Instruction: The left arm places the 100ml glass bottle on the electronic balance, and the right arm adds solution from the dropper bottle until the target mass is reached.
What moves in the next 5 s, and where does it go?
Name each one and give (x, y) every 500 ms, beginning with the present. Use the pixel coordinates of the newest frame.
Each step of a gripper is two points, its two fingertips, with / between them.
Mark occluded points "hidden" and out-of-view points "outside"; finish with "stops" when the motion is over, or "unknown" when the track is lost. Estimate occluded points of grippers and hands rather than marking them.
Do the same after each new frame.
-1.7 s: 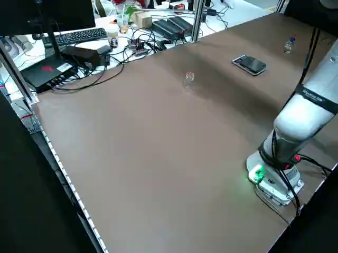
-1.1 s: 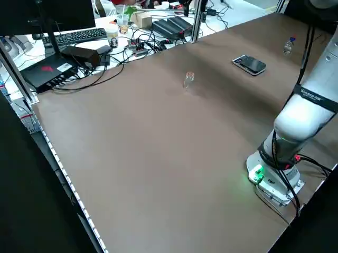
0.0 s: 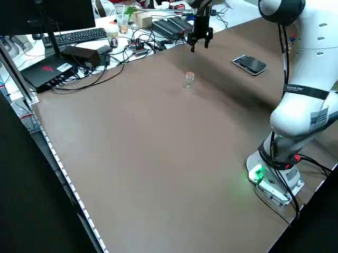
clear glass bottle: (189, 81) (189, 81) (189, 81) (189, 81) (189, 81) (189, 81) (189, 81) (189, 81) (189, 81) (194, 76) (200, 70)
left gripper: (192, 52)/(206, 48) (189, 60)/(203, 56) (186, 68)/(199, 63) (183, 76)/(195, 70) (185, 80)/(196, 75) (187, 81)/(196, 77) (187, 80)/(195, 77) (187, 80)/(195, 77) (187, 79)/(194, 76) (193, 73)/(200, 71) (199, 67)/(206, 65)

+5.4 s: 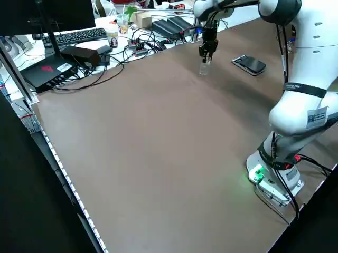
clear glass bottle: (205, 65) (220, 62) (234, 59) (248, 56) (252, 58) stops
dropper with red bulb: (291, 42) (291, 42) (291, 42) (291, 42) (291, 42) (291, 42) (291, 42) (291, 42) (291, 42) (292, 39) (293, 35)
left gripper: (204, 63)/(210, 60) (219, 59)/(225, 57) (234, 56)/(239, 54) (249, 53)/(253, 51) (253, 54)/(257, 51) (253, 52)/(258, 48) (252, 50)/(259, 43) (232, 39)/(242, 32) (205, 24)/(218, 20) outside outside

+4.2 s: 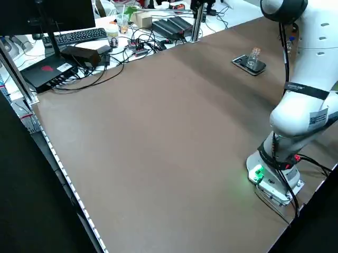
dropper with red bulb: (291, 42) (292, 38) (293, 33) (294, 30) (295, 29) (296, 28) (296, 25) (297, 22) (296, 19) (294, 16) (290, 16)
right gripper: outside outside outside (296, 20)/(299, 22) (297, 20)/(300, 22) (298, 19)/(301, 21) (298, 17)/(301, 18) (299, 14)/(302, 16) (298, 11)/(301, 13) (296, 8)/(299, 10) (293, 7)/(296, 9)

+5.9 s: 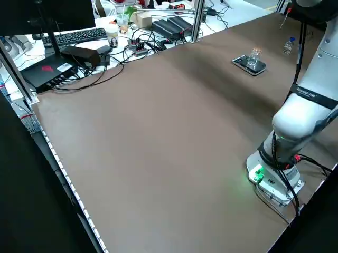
dropper with red bulb: (286, 17) (281, 18) (276, 19) (271, 25) (267, 31) (263, 36) (262, 38) (261, 40) stops
right gripper: (288, 8)/(292, 9) (284, 8)/(287, 10) (279, 9)/(282, 11) (274, 15)/(277, 17) (270, 21)/(273, 23) (266, 26)/(269, 28) (264, 29)/(268, 30) (264, 31)/(267, 33) (263, 33)/(266, 35) stops

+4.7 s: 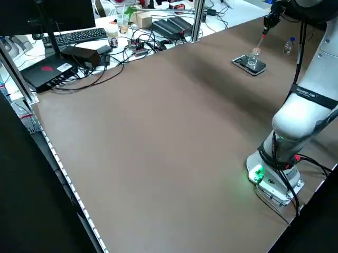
dropper with red bulb: (261, 42) (261, 42) (266, 35) (273, 26) (279, 18) (286, 19) (294, 22) (300, 24) (298, 26) (296, 28) (295, 30)
right gripper: (263, 34)/(266, 35) (263, 34)/(266, 35) (268, 27)/(271, 28) (274, 18)/(277, 20) (281, 10)/(284, 11) (288, 11)/(292, 12) (296, 13)/(299, 15) (302, 16)/(305, 17) (301, 18)/(304, 19) (299, 20)/(302, 21) (298, 21)/(301, 23)

